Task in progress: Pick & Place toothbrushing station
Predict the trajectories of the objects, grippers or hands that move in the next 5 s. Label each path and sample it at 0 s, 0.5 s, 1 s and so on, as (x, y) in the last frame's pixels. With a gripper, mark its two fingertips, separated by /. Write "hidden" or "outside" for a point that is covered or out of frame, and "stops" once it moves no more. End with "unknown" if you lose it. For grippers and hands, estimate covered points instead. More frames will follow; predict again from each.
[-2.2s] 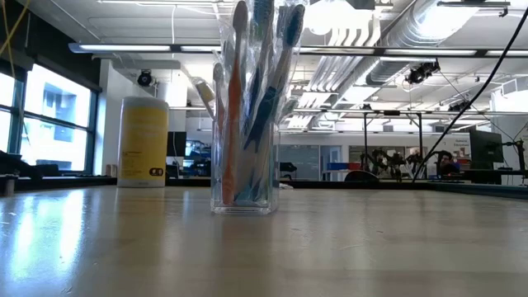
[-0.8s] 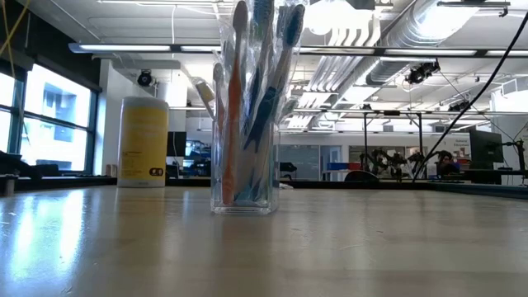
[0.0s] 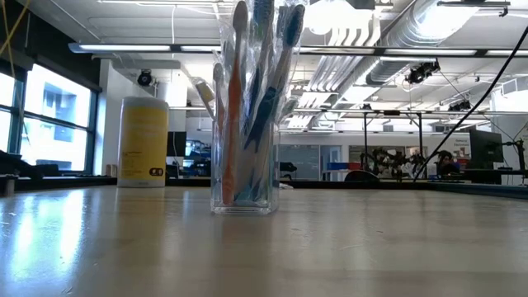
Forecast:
wrapped grey toothbrush: hidden hidden hidden hidden hidden hidden (328, 15) (291, 50) (266, 77) (264, 87) (264, 85)
robot's left gripper: outside outside outside outside outside outside outside (231, 29)/(238, 29) (230, 36)/(238, 34) (231, 35)/(240, 33) (232, 35)/(243, 31)
robot's right gripper: outside outside outside outside outside outside outside (290, 14)/(290, 15) (283, 54)/(283, 54) (276, 65)/(276, 65) (275, 64)/(275, 65)

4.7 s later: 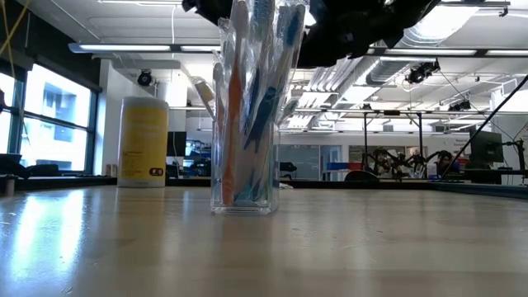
wrapped grey toothbrush: (264, 87) (264, 84) (264, 85) (264, 84) (262, 106) (260, 128) hidden hidden hidden hidden hidden
robot's left gripper: (232, 34)/(242, 31) (232, 35)/(243, 30) (232, 35)/(243, 31) (232, 35)/(243, 30) (236, 40)/(247, 36) (241, 48)/(252, 44) (236, 51)/(244, 49) (211, 61)/(218, 60) (212, 61)/(218, 60) (217, 47)/(222, 41) (215, 20)/(221, 11)
robot's right gripper: (276, 66)/(275, 66) (274, 62)/(273, 62) (274, 62)/(274, 62) (277, 56)/(277, 57) (270, 95)/(270, 96) (272, 102)/(269, 103) (279, 60)/(270, 67) (326, 8)/(325, 11) (316, 75)/(319, 76) (283, 133)/(284, 132) (273, 153)/(270, 146)

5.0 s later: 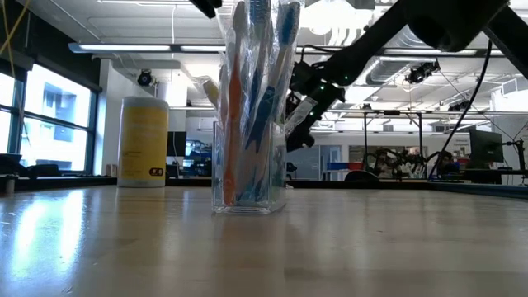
wrapped dark blue toothbrush: (268, 186) (268, 186) (268, 186) (268, 186) (268, 186) hidden hidden (271, 185) (274, 169) (284, 100) hidden
robot's left gripper: (215, 20)/(221, 11) (235, 11)/outside outside outside (257, 1)/outside (260, 1)/outside (260, 1)/outside (260, 1)/outside (262, 1)/outside outside outside
robot's right gripper: (273, 153)/(270, 146) (284, 162)/(280, 158) (285, 181)/(281, 173) (288, 185)/(281, 177) (284, 184)/(278, 176) (277, 180)/(271, 172) (284, 189)/(277, 184) (293, 193)/(292, 192) (302, 185)/(302, 185) (303, 114)/(303, 114) (332, 9)/(331, 10)

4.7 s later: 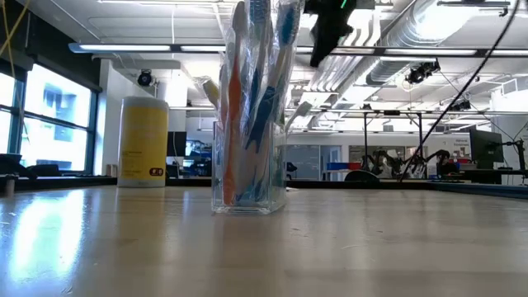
wrapped dark blue toothbrush: (289, 60) hidden hidden hidden hidden hidden hidden hidden (165, 7) (214, 28) (225, 82)
robot's left gripper: outside outside outside outside outside outside outside outside outside outside (240, 62)/(241, 61)
robot's right gripper: (314, 72)/(314, 72) outside outside outside outside outside outside outside outside outside outside

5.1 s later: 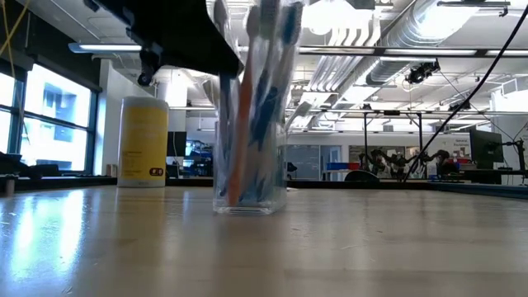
clear plastic toothbrush holder: (250, 168) (245, 167) (240, 166) stops
wrapped dark blue toothbrush: (224, 95) (218, 102) (211, 110) stops
robot's left gripper: (240, 71)/(240, 70) (228, 96)/(228, 95) (221, 104)/(223, 93) (205, 52)/(204, 28) (182, 19)/outside (176, 27)/(168, 1) (173, 27)/outside (184, 16)/outside (183, 16)/outside (183, 16)/outside outside
robot's right gripper: outside outside (369, 17)/(372, 15) (354, 63)/(359, 60) (311, 122)/(308, 121) (287, 160)/(283, 154) (285, 168)/(280, 162) (296, 200)/(289, 191) (305, 202)/(298, 196) (301, 199)/(298, 196) (309, 184)/(305, 179)

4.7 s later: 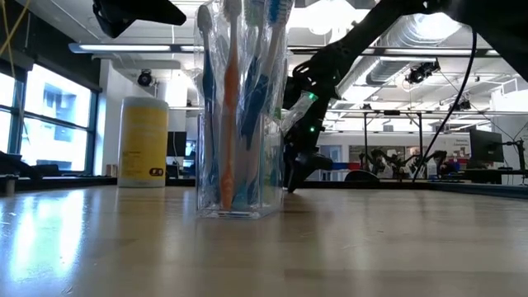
robot's left gripper: (185, 16)/outside outside (247, 14)/(251, 9) (264, 71)/(268, 64) (271, 125)/(281, 117) (278, 154)/(291, 153) (268, 182)/(282, 185) (251, 191)/(263, 193) (245, 191)/(246, 192) (250, 97)/(251, 97) outside
robot's right gripper: (301, 198)/(298, 194) (321, 152)/(319, 148) (351, 70)/(351, 73) (394, 46)/(393, 49) (400, 66)/(398, 68) (405, 71)/(404, 73) (406, 72)/(404, 74) (411, 67)/(409, 69) (425, 55)/(422, 58) (440, 38)/(436, 41) (430, 21)/(427, 25)

